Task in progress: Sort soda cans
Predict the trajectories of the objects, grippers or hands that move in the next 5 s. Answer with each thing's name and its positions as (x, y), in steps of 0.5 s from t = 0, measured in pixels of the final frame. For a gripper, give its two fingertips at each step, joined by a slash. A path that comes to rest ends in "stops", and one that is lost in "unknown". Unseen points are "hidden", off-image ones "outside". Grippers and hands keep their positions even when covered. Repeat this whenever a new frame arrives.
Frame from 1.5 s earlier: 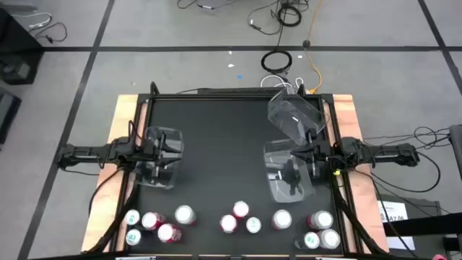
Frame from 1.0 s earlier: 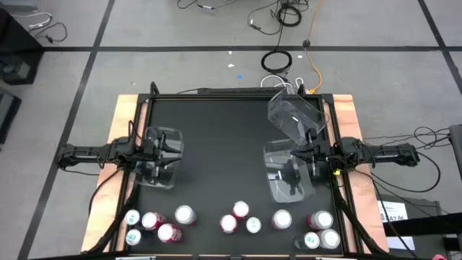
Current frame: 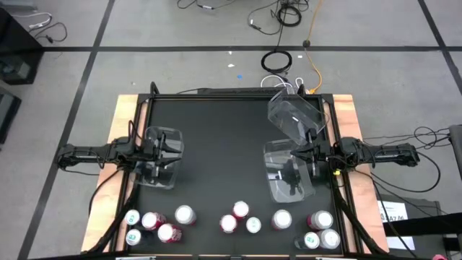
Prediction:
right gripper: (290, 152)/(290, 154) (290, 152)/(290, 154) (290, 152)/(290, 154) (290, 148)/(290, 150) (292, 130)/(291, 132) (295, 137)/(296, 140) (298, 150)/(301, 153) (301, 163)/(306, 167) (303, 165)/(309, 168) (304, 163)/(310, 167) (304, 159)/(311, 164)

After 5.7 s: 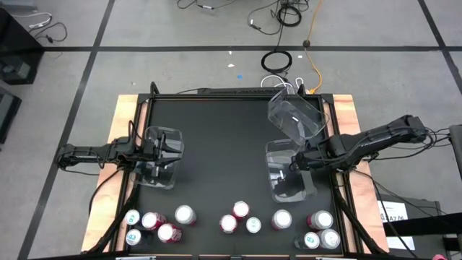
clear plastic bin: (290, 170) (281, 163) (264, 155) (243, 157) (233, 159) (231, 158) (229, 159) (228, 156) (227, 147) (229, 138) (229, 135)
right gripper: (307, 161)/(310, 163) (300, 159)/(302, 161) (283, 154)/(284, 156) (261, 154)/(263, 156) (252, 156)/(253, 158) (249, 157)/(251, 159) (247, 155)/(249, 157) (245, 151)/(246, 153) (245, 145)/(247, 147) (247, 136)/(248, 138) (247, 133)/(248, 135)

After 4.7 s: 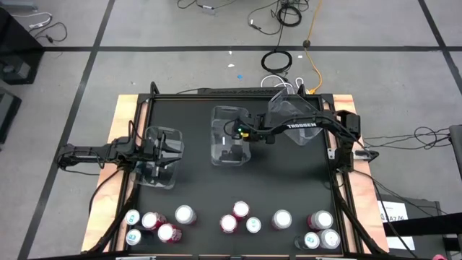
right gripper: (248, 134)/(249, 136) (246, 133)/(248, 135) (245, 132)/(249, 135) (245, 131)/(250, 134) (253, 123)/(260, 126) (282, 116)/(289, 118) (302, 110)/(310, 109) (307, 108)/(314, 104) (307, 108)/(312, 105) (307, 108)/(309, 107) (303, 108)/(305, 106)

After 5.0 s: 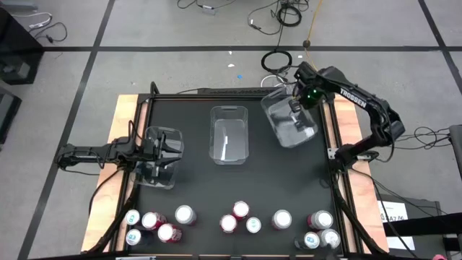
clear plastic bin: (289, 117) (273, 131) (271, 137) stops
left gripper: (181, 152)/(181, 158) (181, 152)/(181, 158) (181, 152)/(181, 158) (181, 152)/(181, 158) (181, 152)/(181, 158) (181, 152)/(181, 158) (182, 152)/(182, 156) (182, 151)/(181, 155) (177, 145)/(177, 149) (165, 139)/(164, 144) (152, 138)/(151, 145)
right gripper: (303, 108)/(305, 106) (291, 125)/(292, 126) (288, 132)/(289, 134) (290, 131)/(292, 133) (292, 130)/(296, 132) (294, 128)/(301, 131) (298, 137)/(305, 141) (294, 151)/(300, 155) (293, 160)/(299, 164) stops

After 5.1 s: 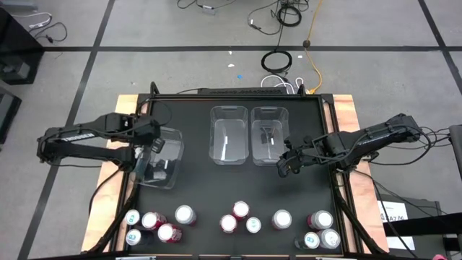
clear plastic bin: (160, 157) (160, 157) (160, 157) (160, 157) (160, 157) (160, 157) (160, 158) (160, 158) (161, 160) (169, 156) (180, 149)
left gripper: (149, 138)/(148, 145) (148, 138)/(146, 146) (147, 138)/(145, 147) (145, 139)/(143, 148) (147, 139)/(144, 147) (146, 139)/(144, 147) (146, 140)/(145, 147) (147, 142)/(145, 146) (147, 143)/(146, 145) (155, 139)/(154, 141) (165, 132)/(164, 135)

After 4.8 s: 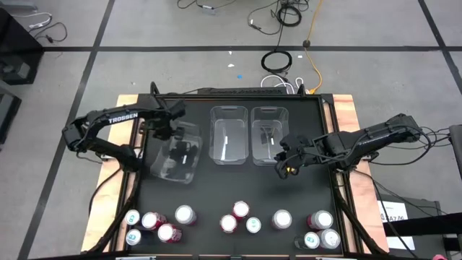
clear plastic bin: (177, 152) (184, 144) (189, 136) (190, 130) (189, 132) stops
left gripper: (163, 134)/(162, 136) (168, 130)/(167, 132) (172, 124)/(171, 126) (173, 116)/(173, 118) (173, 119)/(172, 121) (173, 121)/(172, 123) (174, 121)/(171, 123) (176, 122)/(170, 125) (167, 125)/(160, 130) (155, 129)/(148, 136) (164, 129)/(161, 136)

